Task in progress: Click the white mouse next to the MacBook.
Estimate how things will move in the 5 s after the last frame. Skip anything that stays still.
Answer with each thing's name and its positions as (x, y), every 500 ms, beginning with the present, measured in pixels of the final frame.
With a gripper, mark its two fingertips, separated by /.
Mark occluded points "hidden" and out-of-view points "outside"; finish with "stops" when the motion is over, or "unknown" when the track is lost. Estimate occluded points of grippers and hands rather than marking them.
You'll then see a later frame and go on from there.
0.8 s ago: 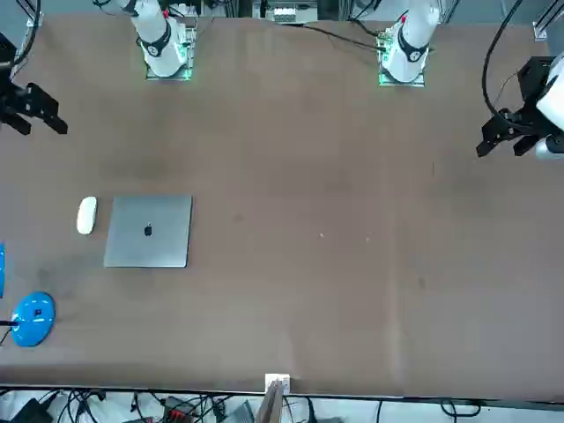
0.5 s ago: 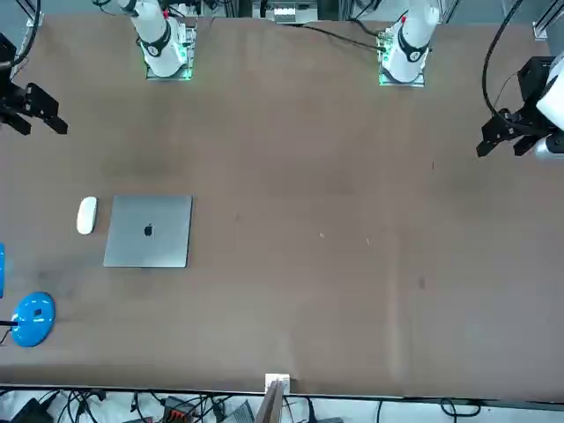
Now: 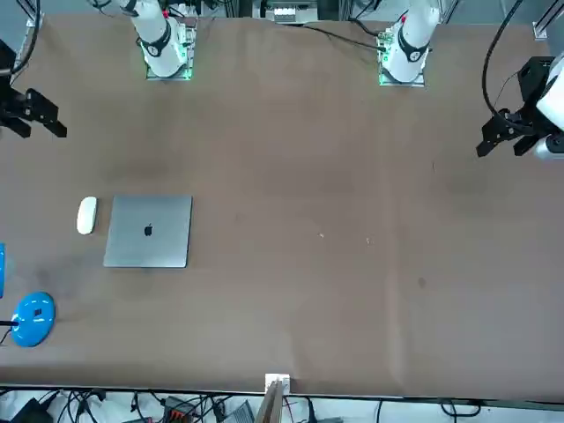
left gripper: (63, 136)/(26, 137) (50, 145)/(16, 145) (47, 159)/(24, 158) (57, 175)/(45, 174) (70, 186)/(63, 184) (82, 194)/(78, 193) (89, 200)/(85, 199) (93, 202)/(90, 201) (97, 203)/(93, 202) stops

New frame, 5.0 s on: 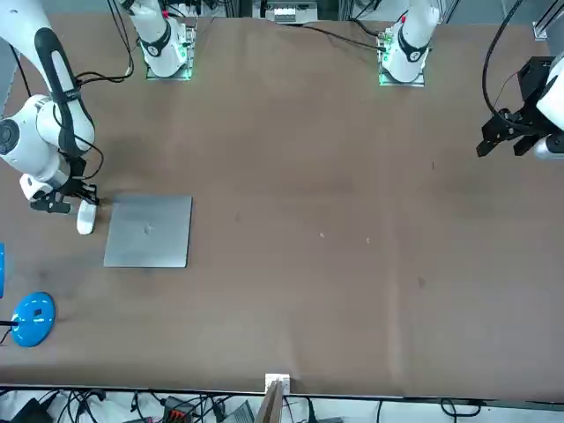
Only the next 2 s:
left gripper: (99, 204)/(95, 204) (97, 205)/(93, 204) (80, 200)/(65, 198) (67, 182)/(41, 181) (53, 163)/(18, 163)

